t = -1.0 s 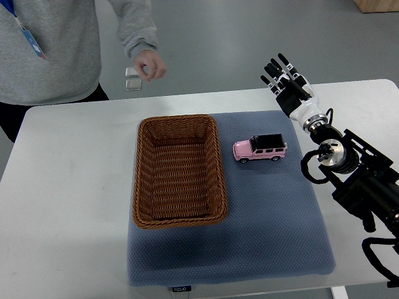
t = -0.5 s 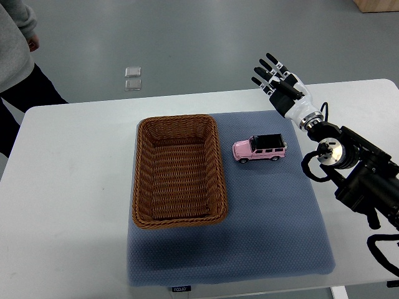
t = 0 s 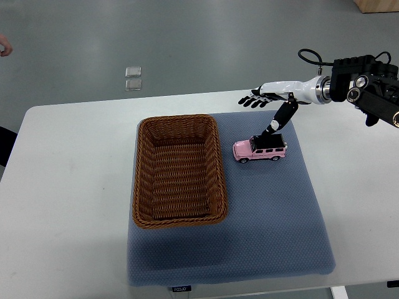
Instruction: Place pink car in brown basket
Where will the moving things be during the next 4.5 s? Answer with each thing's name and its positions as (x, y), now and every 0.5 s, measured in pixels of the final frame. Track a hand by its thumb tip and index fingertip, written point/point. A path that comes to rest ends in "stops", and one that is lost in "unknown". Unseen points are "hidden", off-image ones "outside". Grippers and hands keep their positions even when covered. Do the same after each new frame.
pink toy car: (260, 148) (260, 148) (260, 148) (264, 149) (261, 108) (194, 126) (180, 153) (175, 162) stops
right robot hand, black and white: (264, 133)/(240, 102) (266, 152)/(243, 121) (262, 156)/(243, 134) (261, 154)/(247, 140) (265, 109)/(244, 96) (194, 128)/(176, 114) (182, 157)/(162, 138) (190, 111)/(181, 78) (234, 76)/(232, 42) (292, 83)/(290, 61)

